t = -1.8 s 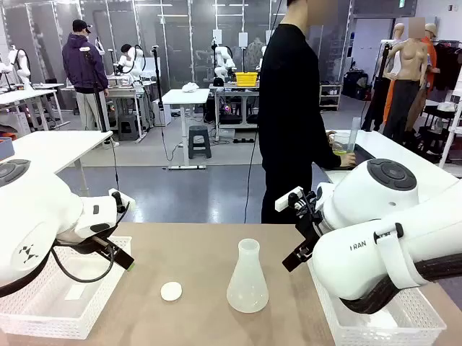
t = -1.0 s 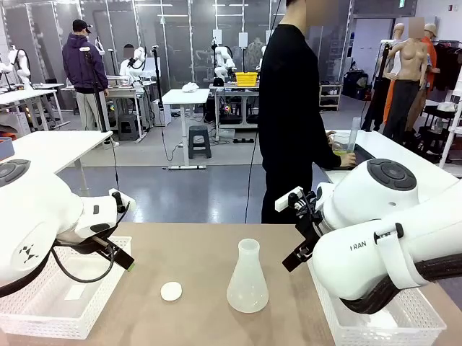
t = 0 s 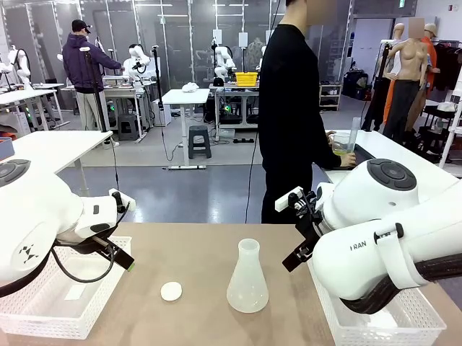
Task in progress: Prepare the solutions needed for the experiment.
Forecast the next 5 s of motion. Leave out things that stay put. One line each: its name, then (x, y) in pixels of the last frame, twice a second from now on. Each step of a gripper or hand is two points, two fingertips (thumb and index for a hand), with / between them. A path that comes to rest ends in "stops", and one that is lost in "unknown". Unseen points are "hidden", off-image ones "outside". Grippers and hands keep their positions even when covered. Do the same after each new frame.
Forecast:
clear graduated cylinder: (352, 141) (352, 141) (352, 141) (352, 141) (352, 141) (352, 141) (352, 140) (334, 136) (291, 137) (237, 142) (205, 149)
clear plastic beaker with handle: (341, 144) (341, 144) (341, 144) (341, 144) (341, 144) (341, 144) (342, 144) (341, 141) (316, 143) (275, 147) (252, 155)
hand on the left: (352, 154)/(355, 157) (352, 154)/(355, 157) (352, 154)/(355, 157) (352, 154)/(355, 157) outside outside (352, 151)/(354, 155) (336, 147)/(338, 153) (294, 146)/(295, 154) (241, 149)/(241, 158) (211, 155)/(209, 165)
hand on the right: (335, 132)/(334, 138) (335, 132)/(334, 138) (335, 132)/(334, 138) (335, 132)/(334, 138) (335, 132)/(334, 138) (335, 132)/(334, 138) (336, 132)/(334, 137) (336, 129)/(333, 134) (313, 129)/(313, 135) (277, 133)/(279, 138) (257, 139)/(260, 145)
robot's left gripper: (131, 266)/(107, 251) (131, 266)/(107, 251) (135, 267)/(113, 252) (138, 244)/(122, 240) (145, 247)/(127, 241) (151, 203)/(147, 211) (133, 195)/(135, 214) (104, 191)/(115, 216) (106, 196)/(117, 221) stops
robot's right gripper: (312, 248)/(288, 267) (312, 248)/(288, 267) (312, 247)/(287, 266) (295, 226)/(268, 234) (294, 233)/(267, 241) (294, 200)/(270, 194) (284, 207)/(274, 188) (288, 202)/(286, 178) (287, 201)/(286, 177) (284, 215)/(270, 200) (321, 212)/(299, 213)

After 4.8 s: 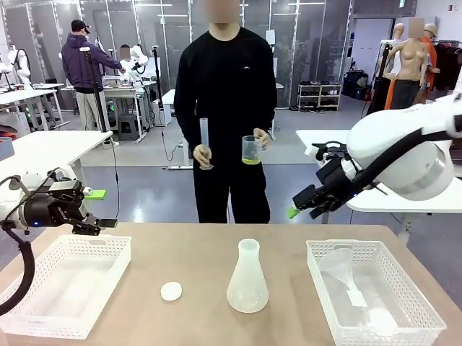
clear graduated cylinder: (205, 145) (206, 154) (207, 163) (204, 168) (190, 179) (175, 188) (171, 189) (176, 190) (180, 191) (186, 191) (190, 191)
clear plastic beaker with handle: (251, 150) (253, 161) (256, 173) (262, 186) (254, 192) (243, 198) (245, 195) (247, 196) (246, 201) stops
hand on the left: (210, 151)/(209, 161) (212, 161)/(210, 172) (213, 171)/(211, 182) (212, 177)/(206, 190) (197, 189)/(193, 199) (183, 197)/(179, 205) (180, 200)/(175, 208) (185, 200)/(181, 208) (191, 201)/(186, 209) (196, 200)/(191, 209) (199, 200)/(195, 210)
hand on the right: (256, 135)/(258, 141) (258, 145)/(262, 151) (261, 154)/(266, 161) (269, 166)/(274, 172) (260, 171)/(266, 177) (249, 176)/(254, 182) (248, 173)/(253, 179) (251, 174)/(256, 180) (252, 178)/(258, 184) (255, 180)/(261, 186) (256, 180)/(262, 186)
robot's right gripper: (307, 217)/(286, 213) (313, 215)/(291, 214) (324, 221)/(304, 228) (344, 221)/(341, 242) (346, 221)/(343, 241) (345, 233)/(347, 253) (349, 237)/(360, 255) (343, 241)/(355, 258) (335, 246)/(348, 263) (337, 252)/(351, 265) (337, 257)/(346, 266)

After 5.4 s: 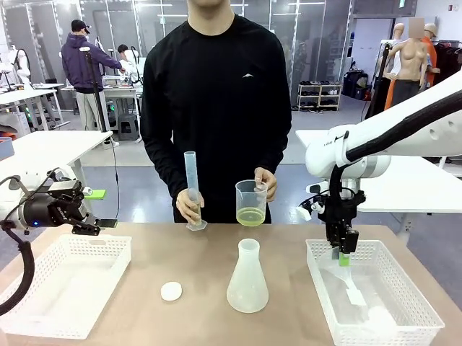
translucent plastic funnel: (338, 267) (335, 266) (334, 253) (337, 232) (340, 211) (325, 202) (299, 200) (273, 199) (242, 197) (241, 199) (241, 201)
robot's right gripper: (338, 260)/(342, 264) (338, 262)/(339, 262) (337, 252)/(338, 253) (334, 214)/(334, 215) (345, 207)/(345, 209) (344, 208)/(344, 211) (316, 203)/(316, 205) (266, 195)/(267, 198) (247, 202)/(248, 204) (247, 206)/(248, 209) (247, 210)/(248, 213)

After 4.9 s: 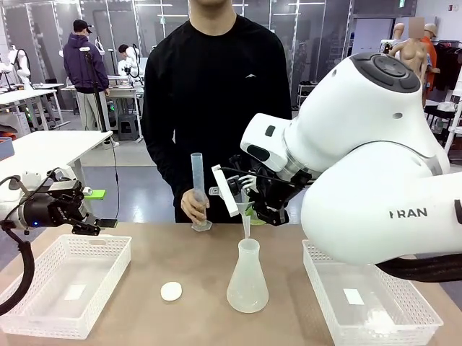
translucent plastic funnel: (240, 200) (244, 208) (244, 216) (246, 225) (247, 230) (248, 234) stops
clear plastic beaker with handle: (255, 202) (255, 202) (255, 202) (255, 202) (255, 202) (254, 202) (254, 202) (254, 202) (256, 199) (267, 191) (275, 188)
hand on the left: (209, 203)/(205, 210) (209, 203)/(204, 210) (209, 203)/(204, 211) (208, 204)/(204, 212) (208, 204)/(203, 212) (207, 205)/(203, 213) (206, 205)/(202, 213) (205, 205)/(200, 213) (203, 205)/(198, 214) (198, 201)/(193, 208) (196, 186)/(193, 202)
robot's right gripper: (247, 209)/(248, 211) (250, 217)/(251, 219) (250, 225)/(251, 228) (252, 236)/(253, 239) (248, 231)/(254, 250) (246, 226)/(256, 255) (246, 223)/(258, 256) (246, 223)/(258, 256) (239, 207)/(252, 243) (278, 157)/(278, 192) (339, 141)/(328, 164)

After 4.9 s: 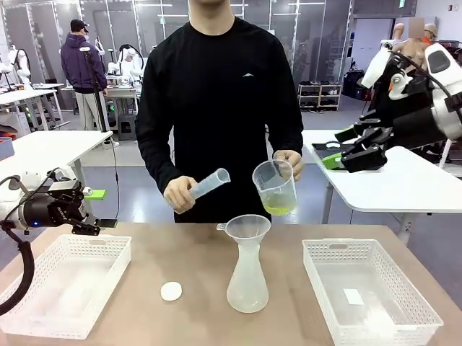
clear graduated cylinder: (201, 190) (202, 197) (204, 195) (204, 193) (205, 192) (205, 190) (205, 189) (203, 189) (198, 189) (193, 190) (184, 188)
clear plastic beaker with handle: (275, 187) (277, 192) (278, 194) (280, 192) (282, 191) (281, 190) (280, 190) (277, 190) (272, 191) (266, 191) (256, 190)
hand on the left: (196, 185)/(193, 201) (199, 187)/(193, 207) (199, 185)/(192, 203) (199, 182)/(191, 200) (198, 178)/(189, 197) (198, 175)/(188, 195) (198, 173)/(188, 193) (197, 175)/(188, 194) (193, 180)/(188, 198) (188, 186)/(188, 203) (186, 188)/(184, 201)
hand on the right: (278, 158)/(284, 167) (278, 165)/(286, 171) (274, 172)/(283, 173) (272, 171)/(281, 171) (271, 170)/(280, 169) (268, 171)/(276, 170) (262, 173)/(271, 172) (262, 173)/(270, 173) (270, 171)/(276, 173) (277, 168)/(282, 174) (265, 169)/(270, 174)
robot's right gripper: (335, 139)/(324, 162) (334, 139)/(323, 162) (356, 155)/(344, 160) (363, 187)/(355, 174) (357, 207)/(351, 186) (353, 212)/(352, 187) (351, 212)/(350, 186) (351, 212)/(351, 187) (351, 212)/(350, 187) (351, 212)/(350, 187) (348, 210)/(340, 188)

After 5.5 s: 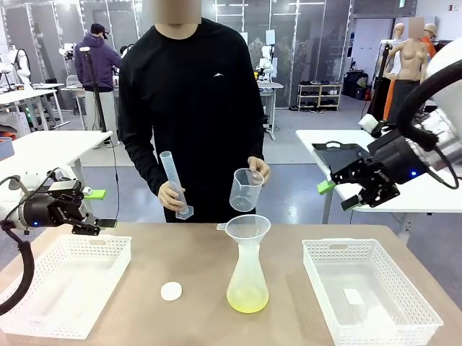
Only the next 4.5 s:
clear graduated cylinder: (175, 186) (214, 187) (252, 189) (291, 190) (311, 216) (326, 236) stops
clear plastic beaker with handle: (246, 190) (284, 201) (323, 213) (361, 225) (362, 244) (362, 259) stops
hand on the left: (183, 190)/(180, 200) (219, 189)/(218, 199) (256, 187)/(255, 198) (292, 185)/(292, 196) (308, 211)/(312, 225) (310, 226)/(318, 244) (192, 196)/(188, 201) (159, 226)/(154, 234) (161, 227)/(156, 235) outside
hand on the right: (253, 169)/(258, 175) (288, 179)/(294, 185) (323, 190)/(330, 195) (359, 200)/(367, 205) (362, 218)/(374, 223) (365, 233)/(380, 238) outside (265, 218)/(271, 223) (264, 215)/(270, 222) outside
robot's right gripper: (342, 208)/(319, 191) (348, 220)/(319, 211) (348, 218)/(319, 209) (315, 229)/(284, 220) (291, 228)/(259, 217) (285, 230)/(253, 217) (283, 236)/(253, 223) (275, 239)/(257, 232) (267, 239)/(261, 236) (261, 238)/(261, 238)

